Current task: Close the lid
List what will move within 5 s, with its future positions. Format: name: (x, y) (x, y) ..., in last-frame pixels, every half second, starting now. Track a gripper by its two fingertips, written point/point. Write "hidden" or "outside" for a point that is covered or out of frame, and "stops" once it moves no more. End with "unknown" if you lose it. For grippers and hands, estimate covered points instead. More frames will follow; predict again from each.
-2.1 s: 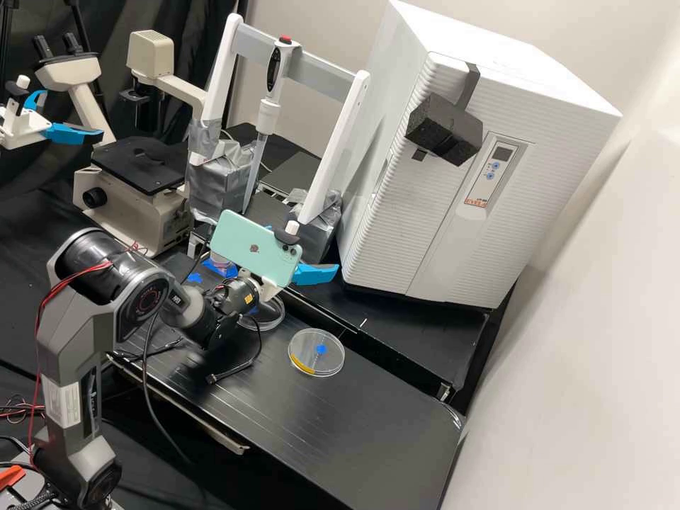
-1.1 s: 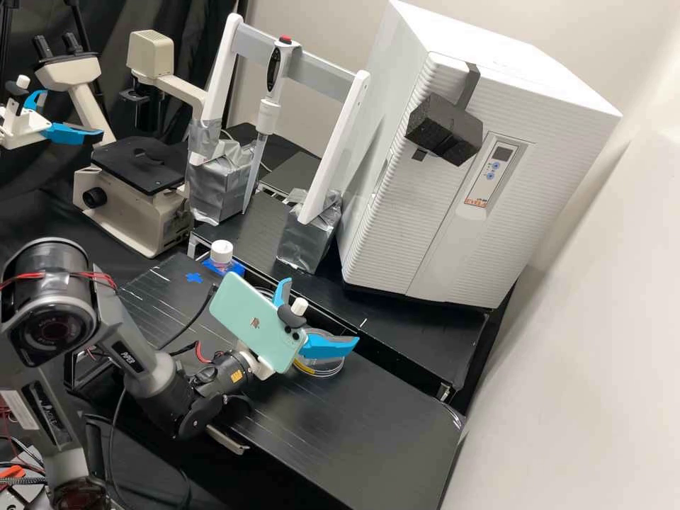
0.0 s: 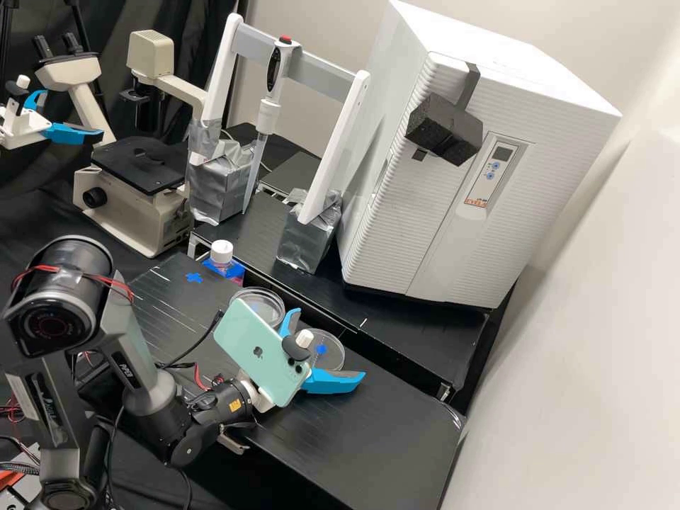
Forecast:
clear petri dish lid: (317, 352) (317, 352) (317, 352) (317, 352) (318, 352) (318, 351) (297, 320) (262, 294) (257, 298) (261, 306) (263, 308)
robot's right gripper: (361, 392)/(305, 326) (362, 399)/(305, 335) (360, 391)/(301, 330) (354, 375)/(314, 336) (354, 371)/(314, 333) (354, 371)/(314, 333) (345, 347)/(304, 305) (295, 298)/(245, 270) (297, 308)/(249, 281) (302, 317)/(256, 289) (303, 320)/(258, 290)

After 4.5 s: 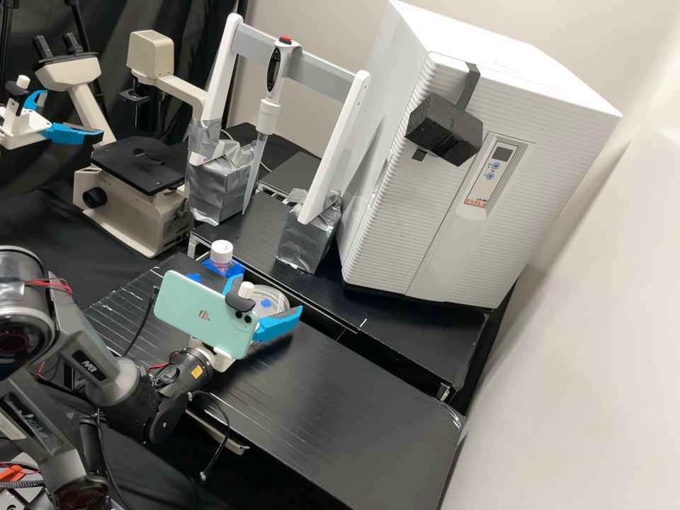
robot's right gripper: (302, 317)/(256, 289) (303, 320)/(258, 290) (291, 310)/(243, 280) (292, 312)/(245, 283) (298, 312)/(251, 283) (295, 312)/(248, 284) (294, 319)/(246, 291) (291, 320)/(244, 291) (293, 319)/(246, 290) (303, 332)/(232, 288) (303, 311)/(228, 270)

